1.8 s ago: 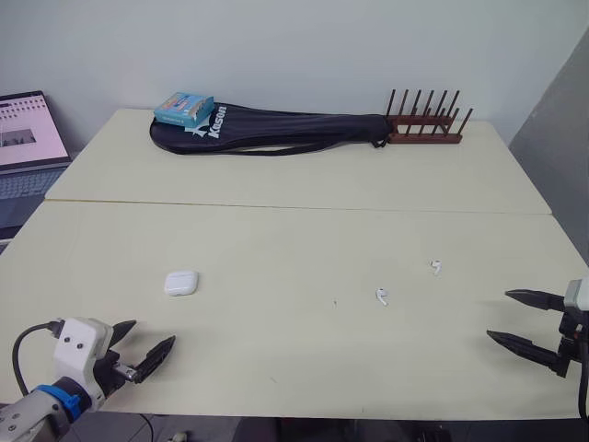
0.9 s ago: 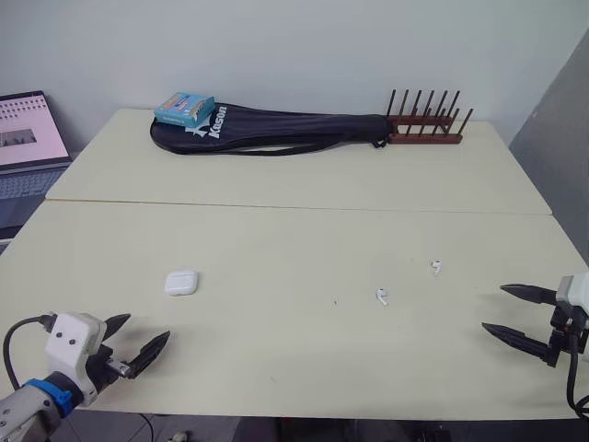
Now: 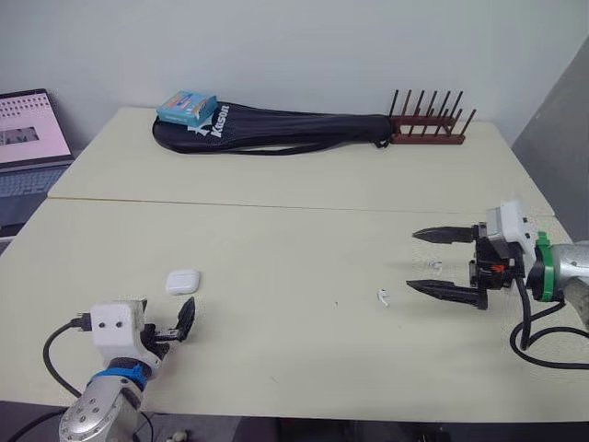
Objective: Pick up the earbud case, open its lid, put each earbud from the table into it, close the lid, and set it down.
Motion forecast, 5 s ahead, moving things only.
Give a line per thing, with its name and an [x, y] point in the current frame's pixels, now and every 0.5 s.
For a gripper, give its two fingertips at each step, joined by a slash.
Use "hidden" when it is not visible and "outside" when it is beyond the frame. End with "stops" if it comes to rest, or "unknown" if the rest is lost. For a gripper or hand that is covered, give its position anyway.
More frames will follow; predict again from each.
white earbud case: [182, 283] [185, 281] [186, 281] [188, 280] [251, 279] [329, 277] [347, 274] [350, 271] [362, 262] [367, 266] [369, 274]
left gripper: [145, 299]/[192, 296] [156, 289]/[206, 289] [160, 279]/[209, 278] [168, 276]/[207, 276] [241, 268]/[264, 285] [330, 260]/[335, 295] [350, 255]/[352, 296] [352, 251]/[355, 294] [326, 251]/[336, 293] [340, 248]/[347, 292] [354, 246]/[359, 290]
right gripper: [412, 235]/[406, 283] [405, 236]/[400, 284] [398, 238]/[395, 286] [396, 236]/[393, 284] [381, 251]/[372, 288] [362, 270]/[345, 294] [356, 274]/[339, 290] [354, 274]/[338, 284] [364, 262]/[351, 275] [369, 259]/[360, 279] [372, 265]/[365, 286]

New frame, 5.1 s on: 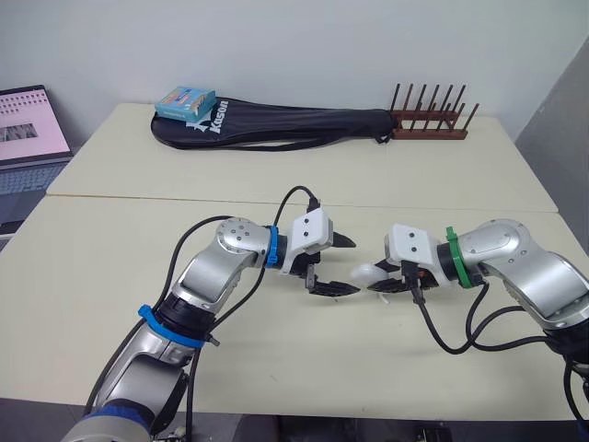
white earbud case: [370, 275] [365, 273] [364, 272] [365, 272] [363, 275] [359, 275] [357, 270] [355, 263] [305, 222] [279, 212] [284, 224]
left gripper: [356, 246]/[361, 290] [362, 257]/[364, 286] [362, 259]/[364, 286] [359, 264]/[363, 282] [356, 268]/[361, 286] [352, 269]/[360, 286] [349, 267]/[358, 284] [346, 263]/[355, 279] [299, 226]/[312, 236] [275, 217]/[289, 224] [279, 229]/[292, 237]
right gripper: [373, 266]/[366, 287] [369, 264]/[362, 286] [368, 263]/[362, 285] [370, 259]/[365, 285] [371, 248]/[372, 291] [365, 236]/[364, 282] [369, 226]/[366, 273] [379, 218]/[375, 263] [443, 262]/[422, 300] [456, 287]/[430, 322] [412, 276]/[384, 302]

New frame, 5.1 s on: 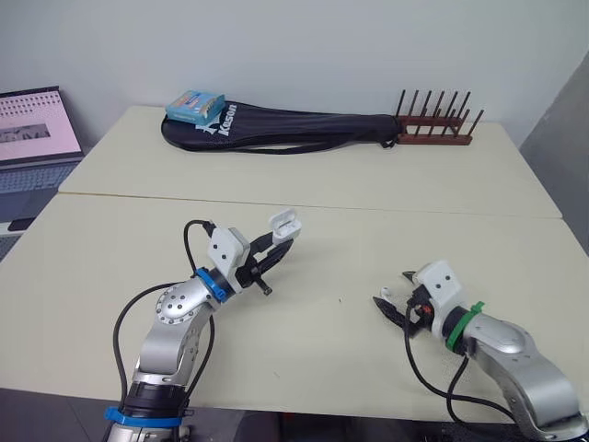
white earbud case: [285, 227] [289, 221] [293, 226] [297, 230] [298, 232] [300, 234] [300, 234] [300, 235] [304, 234] [321, 231] [324, 225]
white earbud: [383, 296] [388, 296] [434, 317] [480, 339] [491, 350] [491, 351] [490, 351] [490, 350] [452, 313] [345, 218] [323, 217]
left gripper: [281, 231]/[294, 239] [284, 227]/[297, 234] [288, 231]/[301, 239] [292, 235]/[305, 244] [293, 236]/[306, 246] [294, 237]/[307, 247] [294, 238]/[307, 248] [294, 239]/[307, 249] [299, 239]/[312, 248] [316, 236]/[329, 245] [319, 230]/[333, 239]
right gripper: [402, 273]/[373, 296] [386, 287]/[374, 296] [426, 312]/[423, 322] [467, 336]/[472, 348] [477, 348]/[483, 360] [471, 322]/[487, 358] [473, 320]/[486, 357] [479, 324]/[483, 357] [445, 307]/[446, 319] [344, 212]/[338, 222] [326, 211]/[318, 220]

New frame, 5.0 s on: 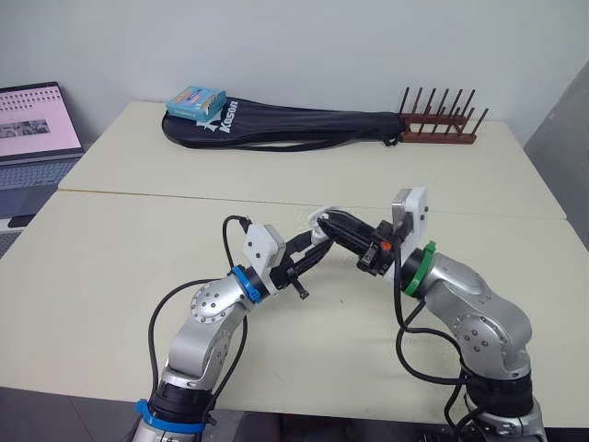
white earbud case: [324, 225] [324, 224] [322, 224] [319, 223] [316, 223] [316, 224] [317, 225] [315, 229] stops
white earbud: [323, 217] [319, 219] [316, 221] [314, 224] [312, 227] [311, 228] [312, 229] [311, 233] [311, 237] stops
white earbud: hidden [445, 270] [445, 270] [445, 270] [445, 270] [445, 270] [447, 270] hidden [458, 312] [486, 349] [485, 348]
left gripper: [319, 230]/[333, 239] [319, 230]/[333, 239] [317, 229]/[330, 239] [314, 229]/[327, 238] [311, 228]/[325, 237] [311, 229]/[324, 237] [311, 230]/[324, 238] [310, 234]/[323, 242] [310, 238]/[324, 246] stops
right gripper: [326, 211]/[318, 220] [321, 212]/[312, 221] [365, 231]/[353, 242] [441, 262]/[424, 278] [499, 282]/[476, 301] [487, 260]/[448, 276] [465, 256]/[430, 265] [440, 269]/[432, 275] [448, 307]/[448, 318] [467, 343]/[478, 361] [458, 334]/[478, 366]

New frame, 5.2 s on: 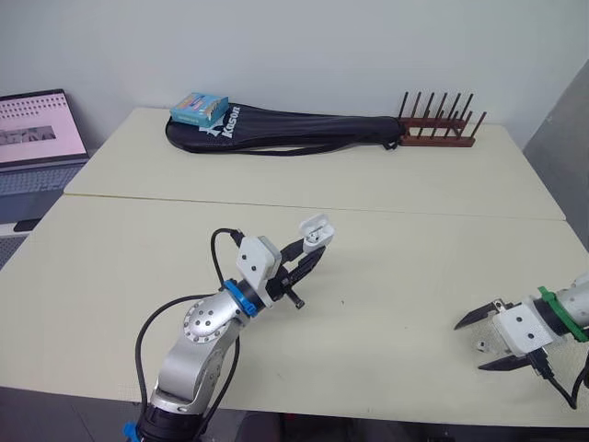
white earbud case: [317, 233] [319, 231] [319, 231] [319, 231] [319, 231] [318, 234] [318, 234] [320, 232] [325, 225] [329, 221] [332, 223]
white earbud: [312, 238] [315, 236] [315, 236] [315, 236] [315, 236] [314, 239] [314, 239] [315, 236] [320, 230] [325, 225] [327, 226]
white earbud: [485, 347] [485, 347] [485, 346] [485, 346] [488, 349] hidden [487, 346] [458, 311] [390, 242] [348, 209] [342, 212]
left gripper: [312, 239]/[326, 246] [314, 237]/[328, 244] [314, 237]/[328, 244] [314, 237]/[328, 244] [314, 237]/[328, 245] [313, 239]/[327, 247] [313, 239]/[328, 247] [314, 237]/[328, 245] [319, 230]/[333, 239] [324, 227]/[339, 235] [327, 228]/[341, 236]
right gripper: [454, 330]/[478, 367] [476, 317]/[483, 357] [476, 323]/[474, 357] [470, 321]/[467, 345] [462, 310]/[460, 326] [481, 321]/[473, 352] [485, 329]/[478, 353] [455, 306]/[451, 316] [390, 236]/[383, 247] [349, 201]/[341, 211] [344, 203]/[335, 213]

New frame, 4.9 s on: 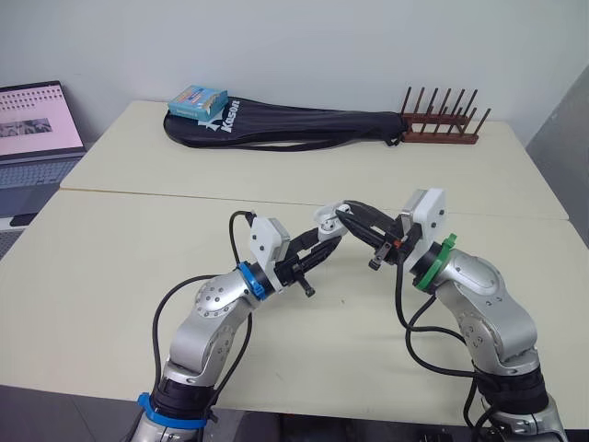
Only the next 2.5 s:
white earbud case: [331, 222] [332, 226] [336, 230] [343, 247] [350, 263] [356, 276]
white earbud: [342, 210] [340, 218] [343, 227] hidden hidden hidden
left gripper: [327, 227]/[341, 236] [328, 230]/[341, 239] [329, 236]/[343, 245] [337, 250]/[349, 259] [345, 263]/[355, 273] [352, 274]/[360, 285]
right gripper: [344, 201]/[335, 211] [344, 211]/[336, 223] [401, 189]/[377, 217] [398, 218]/[382, 238] [395, 247]/[387, 258] [393, 271]/[391, 274]

